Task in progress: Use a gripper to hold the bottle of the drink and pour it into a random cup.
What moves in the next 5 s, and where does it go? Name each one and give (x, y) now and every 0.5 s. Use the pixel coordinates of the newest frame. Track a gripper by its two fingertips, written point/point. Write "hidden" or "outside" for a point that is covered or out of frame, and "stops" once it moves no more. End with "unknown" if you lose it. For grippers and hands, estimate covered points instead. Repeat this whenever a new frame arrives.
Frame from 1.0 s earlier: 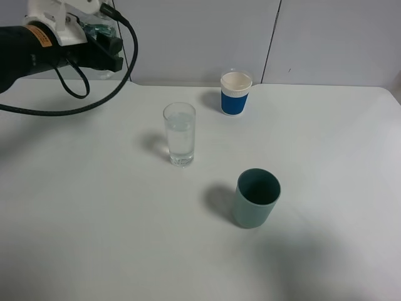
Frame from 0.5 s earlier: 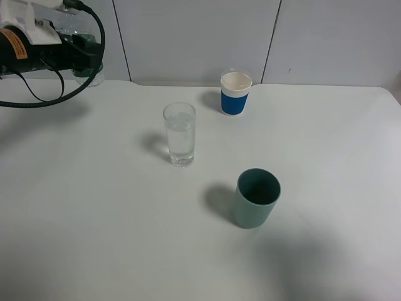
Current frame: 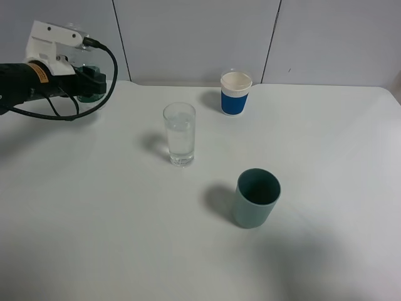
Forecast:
clear plastic bottle with green label: (86, 74) (93, 80) (100, 86) (110, 96) (111, 99) (111, 100) (112, 101) stops
black robot gripper: (105, 88)/(104, 77) (111, 93)/(110, 82) (118, 100)/(117, 88) (127, 111)/(124, 98) (128, 113)/(125, 100) (128, 115)/(129, 100) (109, 114)/(113, 97) (89, 113)/(97, 94) (50, 100)/(64, 81) outside outside

